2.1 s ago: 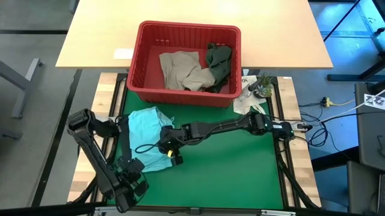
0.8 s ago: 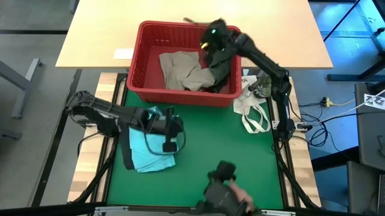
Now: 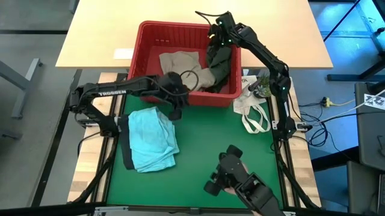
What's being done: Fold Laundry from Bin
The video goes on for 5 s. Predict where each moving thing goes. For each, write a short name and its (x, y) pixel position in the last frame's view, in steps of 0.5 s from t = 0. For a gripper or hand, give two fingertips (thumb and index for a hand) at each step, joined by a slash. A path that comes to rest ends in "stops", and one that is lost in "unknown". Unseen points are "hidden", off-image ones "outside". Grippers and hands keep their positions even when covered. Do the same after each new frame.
dark green garment: (218, 66) (218, 66) (218, 66) (218, 66) (218, 67) (216, 65) (210, 55) (216, 59) (238, 60) (267, 76) (279, 93)
human hand: (225, 189)/(242, 164) (221, 186)/(239, 161) (224, 187)/(238, 164) (224, 186)/(239, 165) (224, 185)/(236, 168) (226, 191)/(236, 177) (242, 203)/(251, 196) outside outside outside outside
robot's left gripper: (189, 105)/(189, 106) (189, 105)/(189, 105) (189, 105)/(189, 105) (189, 105)/(189, 105) (189, 105)/(189, 105) (190, 104)/(190, 104) (193, 100)/(193, 100) (195, 93)/(195, 93) (196, 87)/(196, 91) (197, 85)/(198, 91) (202, 102)/(202, 108)
robot's right gripper: (209, 44)/(212, 40) (208, 53)/(216, 44) (211, 64)/(216, 55) (213, 65)/(219, 56) (215, 62)/(217, 59) (214, 56)/(215, 55) (219, 41)/(219, 41) (237, 31)/(237, 30) outside (309, 20)/(309, 19) (305, 33)/(305, 32)

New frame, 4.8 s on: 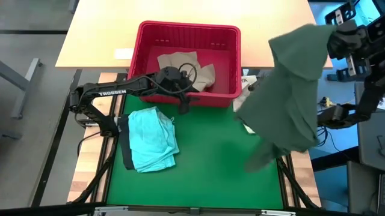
dark green garment: (288, 99) (267, 83) (236, 75) (237, 76) (237, 77) (237, 77) (237, 77) (234, 81) (230, 89) (226, 97) (221, 109)
robot's left gripper: (200, 93)/(200, 100) (210, 118)/(209, 124) (218, 116)/(219, 123) (216, 116)/(218, 123) (211, 121)/(213, 128) (208, 125)/(210, 132) (211, 119)/(213, 125) (217, 120)/(218, 127) (219, 126)/(219, 126) (208, 130)/(208, 130) (184, 127)/(184, 127)
robot's right gripper: (318, 27)/(318, 26) (286, 30)/(286, 30) (260, 26)/(260, 25) (258, 26)/(257, 25) (257, 26)/(257, 25) (257, 26)/(257, 25) (257, 26)/(257, 25) (258, 26)/(257, 25) (256, 27)/(256, 27) (244, 51)/(244, 50) (251, 75)/(251, 75)

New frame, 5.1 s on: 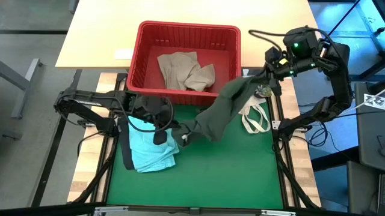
dark green garment: (220, 112) (211, 132) (211, 140) (211, 145) (213, 150) stops
robot's left gripper: (181, 127)/(181, 127) (174, 131)/(174, 131) (171, 138)/(171, 138) stops
robot's right gripper: (250, 81)/(250, 81) (246, 116)/(246, 115) (255, 140)/(255, 140) (255, 149)/(255, 146) (244, 151)/(245, 144) (209, 153)/(208, 144) (197, 166)/(200, 159) (191, 165)/(196, 160) (190, 151)/(195, 147) (193, 147)/(197, 145) (195, 148)/(195, 148)

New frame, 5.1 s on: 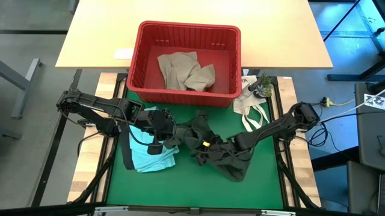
dark green garment: (214, 148) (217, 142) (220, 136) (224, 130) (215, 139) (210, 143) (206, 147) stops
robot's left gripper: (174, 138)/(174, 139) (176, 127)/(176, 128) (175, 103)/(175, 103) (172, 121)/(172, 122) (159, 147)/(159, 148) (146, 160)/(146, 161) (143, 167)/(143, 167) (141, 173)/(141, 174) (143, 173)/(143, 174) (146, 167)/(147, 174) (170, 139)/(172, 145)
robot's right gripper: (195, 149)/(195, 149) (216, 145)/(217, 145) (244, 116)/(244, 116) (255, 109)/(255, 109) (258, 116)/(258, 116) (252, 124)/(252, 124) (245, 121)/(245, 121) (249, 107)/(249, 107) stops

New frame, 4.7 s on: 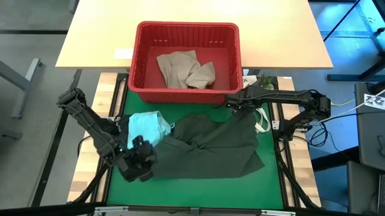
robot's left gripper: (156, 155)/(158, 161) (177, 131)/(179, 136) (188, 122)/(191, 127) (189, 119)/(192, 123) (188, 119)/(190, 121) (183, 114)/(183, 114) (175, 113)/(175, 113) (175, 112)/(175, 112) (174, 112)/(175, 113) (174, 111)/(177, 116) (179, 106)/(182, 112)
robot's right gripper: (250, 107)/(250, 107) (250, 107)/(250, 107) (250, 107)/(250, 107) (250, 107)/(250, 107) (250, 107)/(250, 107) (250, 106)/(251, 106) (249, 104)/(249, 104) (248, 106)/(248, 106) (246, 107)/(251, 103) (252, 108)/(256, 104) (254, 107)/(258, 103)

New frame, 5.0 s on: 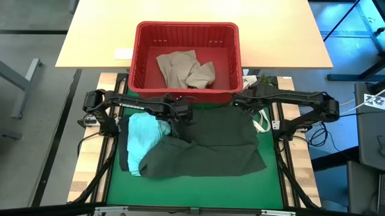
robot's left gripper: (179, 106)/(182, 112) (183, 126)/(185, 132) (178, 150)/(180, 156) (171, 162)/(172, 169) (168, 165)/(168, 172) (167, 164)/(168, 172) (174, 157)/(175, 164) (185, 144)/(186, 151) (190, 127)/(192, 133) stops
robot's right gripper: (254, 107)/(258, 103) (248, 130)/(252, 125) (251, 159)/(255, 154) (252, 166)/(256, 161) (259, 176)/(263, 171) (262, 180)/(266, 175) (262, 171)/(265, 165) (250, 149)/(251, 142) (244, 125)/(246, 120) (241, 113)/(243, 107) (243, 111)/(246, 106)

